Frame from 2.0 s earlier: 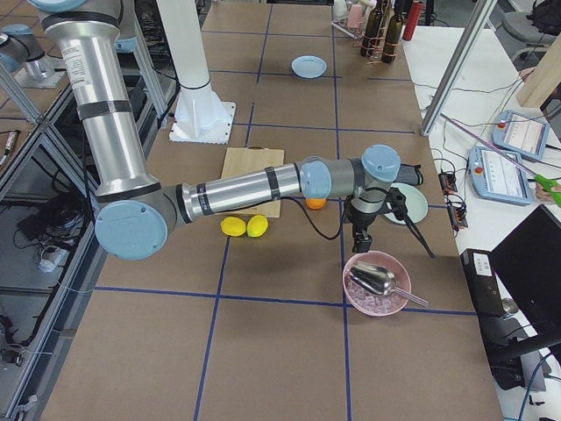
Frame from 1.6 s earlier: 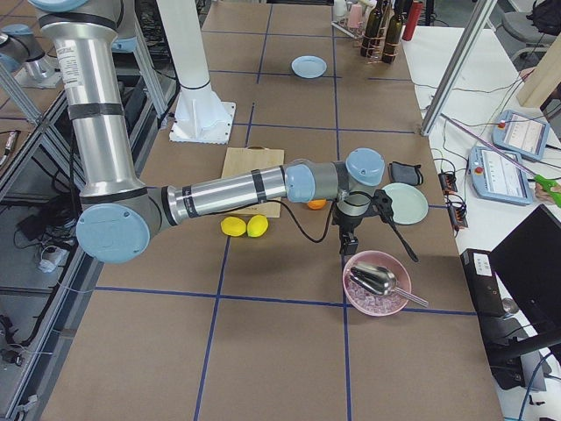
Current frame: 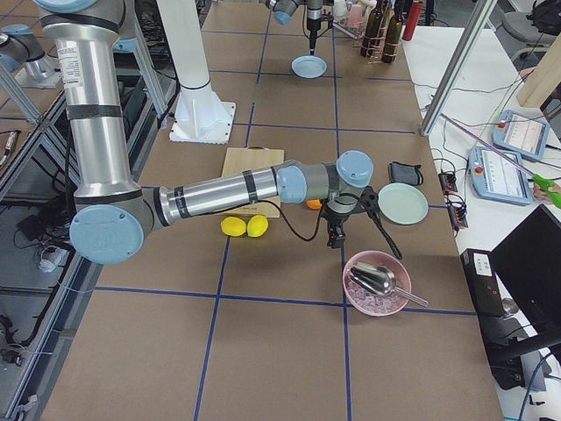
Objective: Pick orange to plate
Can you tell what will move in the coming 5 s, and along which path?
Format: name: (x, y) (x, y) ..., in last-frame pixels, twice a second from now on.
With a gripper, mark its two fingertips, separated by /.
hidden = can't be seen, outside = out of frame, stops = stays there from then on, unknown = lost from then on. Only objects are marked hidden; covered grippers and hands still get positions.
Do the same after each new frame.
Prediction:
light blue plate: (309, 67) (309, 68) (309, 70) (314, 76) (308, 103) (302, 123) stops
left gripper: (312, 59)/(312, 56) (312, 60)/(312, 58) (312, 60)/(312, 59) (314, 66)/(314, 65) (307, 91)/(307, 90) (302, 109)/(302, 107) (306, 110)/(306, 107) (307, 109)/(307, 106) stops
right gripper: (335, 249)/(334, 242) (334, 248)/(333, 241) (333, 246)/(332, 239) (332, 239)/(331, 232) (331, 234)/(330, 227) (328, 227)/(328, 220) (323, 214)/(322, 207) (316, 208)/(315, 201) (308, 203)/(308, 195) (313, 205)/(313, 196) (315, 206)/(315, 196)

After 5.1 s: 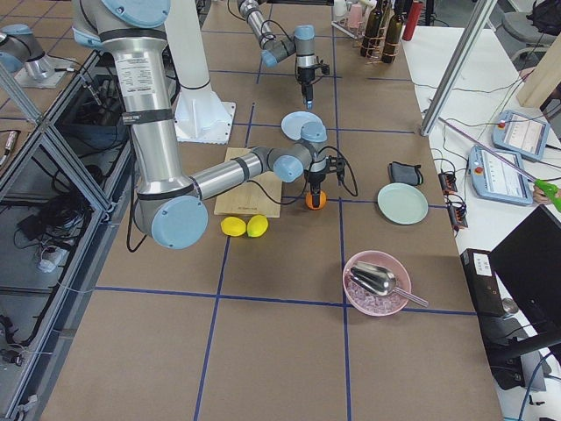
orange: (316, 199) (316, 195) (314, 181) (307, 141) (304, 123) stops
left gripper: (309, 108)/(309, 104) (309, 107)/(309, 103) (307, 101)/(307, 98) (303, 82)/(303, 79) (305, 72)/(304, 69) (307, 67)/(307, 64) (308, 61)/(308, 57) outside outside outside outside
right gripper: (316, 206)/(316, 196) (316, 202)/(316, 192) (313, 188)/(314, 179) (303, 147)/(309, 140) (299, 129)/(306, 122) (302, 129)/(307, 122) (306, 129)/(309, 122) (325, 169)/(326, 162) (346, 213)/(344, 206) (365, 255)/(362, 248) (360, 262)/(357, 254)

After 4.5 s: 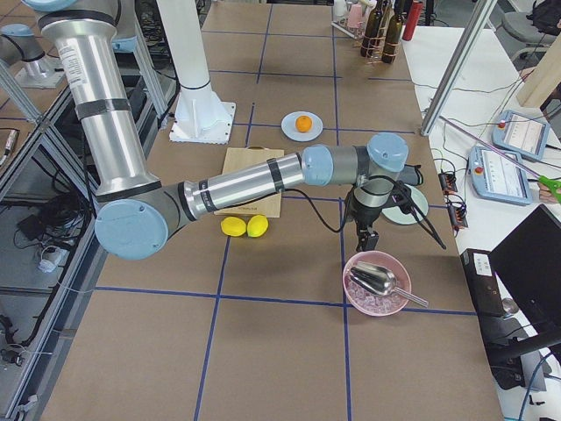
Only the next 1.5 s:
right gripper: (366, 254)/(362, 247) (360, 261)/(357, 254) (355, 268)/(352, 261) (350, 275)/(347, 267)

